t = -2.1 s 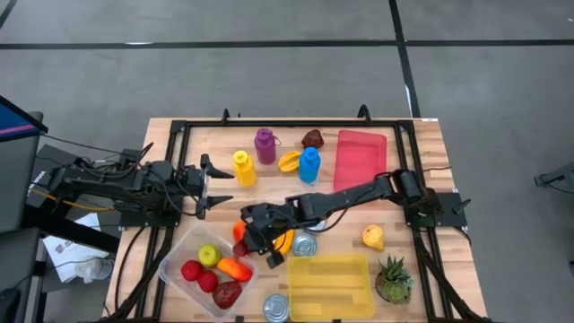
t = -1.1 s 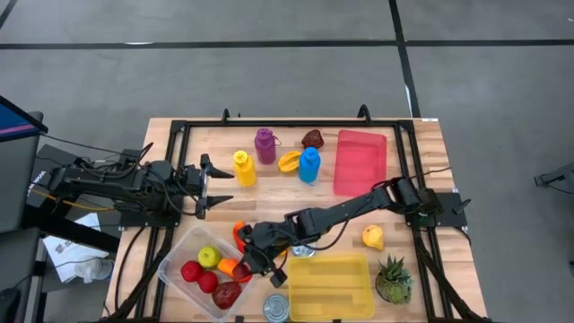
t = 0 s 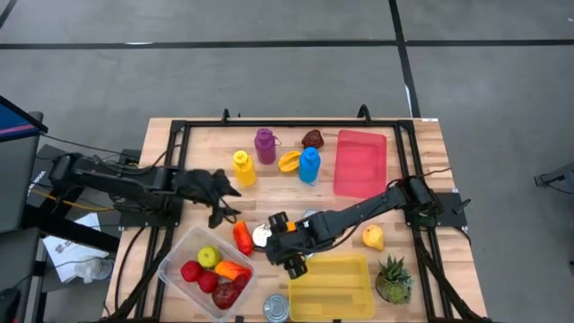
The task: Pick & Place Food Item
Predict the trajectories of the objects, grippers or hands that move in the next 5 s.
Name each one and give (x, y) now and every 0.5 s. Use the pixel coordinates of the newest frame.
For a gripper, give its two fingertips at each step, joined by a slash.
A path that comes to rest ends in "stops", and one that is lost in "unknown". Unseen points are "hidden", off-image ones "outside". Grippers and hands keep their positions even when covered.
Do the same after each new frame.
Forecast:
small dark red fruit: (241, 282) (241, 282) (242, 279) (243, 266) (242, 273) (240, 281) stops
clear plastic container: (209, 272) (209, 272) (209, 270) (212, 258) (207, 272) (204, 282) stops
robot's left gripper: (242, 197)/(241, 213) (241, 215)/(236, 231) (247, 221)/(238, 237) (248, 199)/(242, 214) (252, 205)/(246, 221) (254, 191)/(248, 207) (251, 204)/(243, 217) (249, 223)/(237, 235) (249, 227)/(236, 239) (252, 226)/(240, 238) (253, 225)/(243, 239)
robot's right gripper: (277, 256)/(271, 238) (301, 258)/(295, 241) (304, 258)/(299, 241) stops

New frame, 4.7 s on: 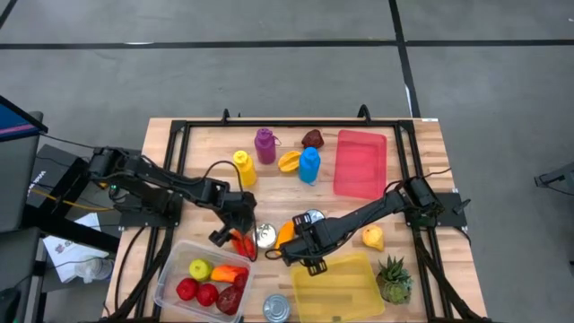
red-orange mango: (242, 243) (236, 218) (230, 200) (224, 187) (214, 193) (205, 199) (201, 201) (224, 194) (241, 194) (244, 201) (248, 209)
yellow bottle: (244, 169) (244, 169) (237, 155) (230, 145) (224, 147) (219, 149) stops
robot's left gripper: (249, 229)/(238, 241) (255, 191)/(249, 206) (234, 175)/(233, 191) (221, 174)/(225, 188) (220, 178)/(224, 192) (214, 186)/(220, 199) (208, 196)/(213, 206) (233, 189)/(237, 198) (264, 193)/(262, 206) (249, 192)/(247, 206) (257, 204)/(253, 218)
robot's right gripper: (305, 253)/(300, 236) (303, 253)/(298, 236) (303, 253)/(299, 235) (301, 250)/(297, 232) (303, 250)/(299, 232) (304, 250)/(300, 233) (305, 250)/(300, 232) (306, 249)/(301, 232) (297, 252)/(292, 235) (267, 241)/(269, 221) (275, 225)/(280, 205)

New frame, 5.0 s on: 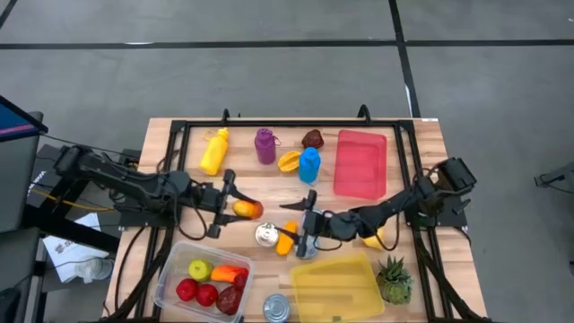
red-orange mango: (248, 209) (259, 206) (268, 205) (268, 205) (267, 211) (246, 242) (229, 264) (223, 271) (219, 276) stops
robot's left gripper: (257, 204)/(253, 218) (272, 197)/(270, 211) (277, 200)/(275, 214) (277, 202)/(274, 215) (259, 187)/(252, 216) (239, 172)/(236, 197) (227, 162)/(226, 186) (228, 163)/(227, 186) (240, 177)/(238, 198) (255, 189)/(253, 208) (255, 185)/(254, 205)
robot's right gripper: (275, 225)/(280, 205) (272, 223)/(278, 197) (268, 218)/(273, 193) (268, 213)/(270, 200) (269, 213)/(271, 201) (248, 251)/(245, 237) (231, 279)/(225, 266) (234, 282)/(224, 260) (278, 266)/(269, 246) (293, 254)/(284, 236) (290, 247)/(282, 230)

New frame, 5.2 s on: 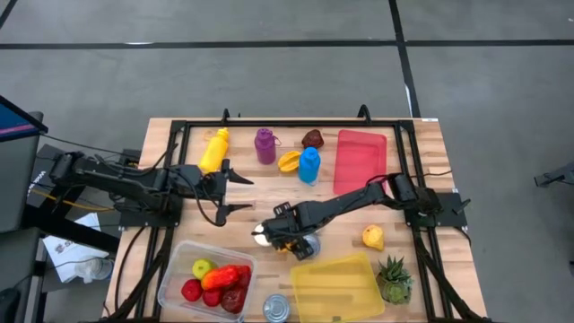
yellow-orange mango: (286, 238) (286, 239) (283, 244) (262, 251) (240, 258) (227, 261) (235, 282) (239, 291) stops
robot's left gripper: (254, 184)/(253, 205) (254, 183)/(253, 203) (254, 182)/(253, 203) (252, 179)/(251, 200) (241, 169)/(241, 190) (238, 164)/(240, 185) (238, 164)/(240, 185) (238, 166)/(239, 187) (238, 184)/(234, 206) stops
robot's right gripper: (292, 243)/(284, 227) (292, 243)/(288, 234) (291, 248)/(288, 238) (266, 267)/(260, 255) (244, 262)/(240, 251) (233, 264)/(229, 253) (240, 278)/(230, 252) (250, 240)/(253, 218) (254, 252)/(254, 230) (275, 212)/(281, 191) (302, 186)/(319, 168)

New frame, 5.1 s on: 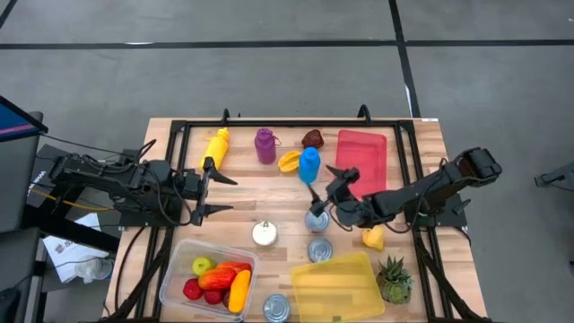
blue bottle: (309, 166) (309, 166) (309, 166) (309, 166) (309, 166) (310, 165) (320, 162) (334, 156) (348, 144) (353, 136) (353, 136)
robot's right gripper: (307, 181)/(325, 165) (312, 171)/(330, 159) (306, 165)/(324, 153) (301, 158)/(317, 146) (303, 156)/(312, 149) (303, 157)/(311, 151) (306, 156)/(314, 149) (329, 148)/(340, 143) (342, 133)/(353, 131) (350, 125)/(360, 123) (350, 124)/(360, 123)

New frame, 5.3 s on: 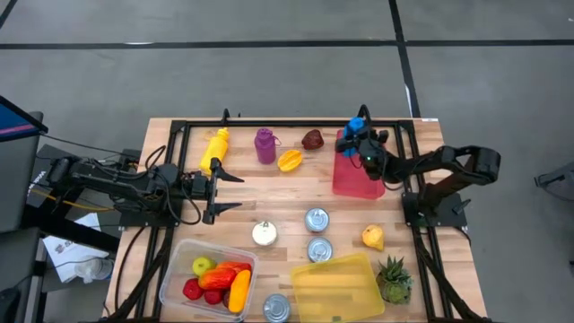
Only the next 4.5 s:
robot's right gripper: (348, 125)/(358, 123) (342, 126)/(352, 124) (337, 128)/(352, 125) (338, 127)/(354, 123) (341, 122)/(358, 119) (343, 119)/(361, 115) (317, 144)/(330, 130) (299, 159)/(301, 142) (289, 166)/(288, 150) (292, 163)/(291, 150)

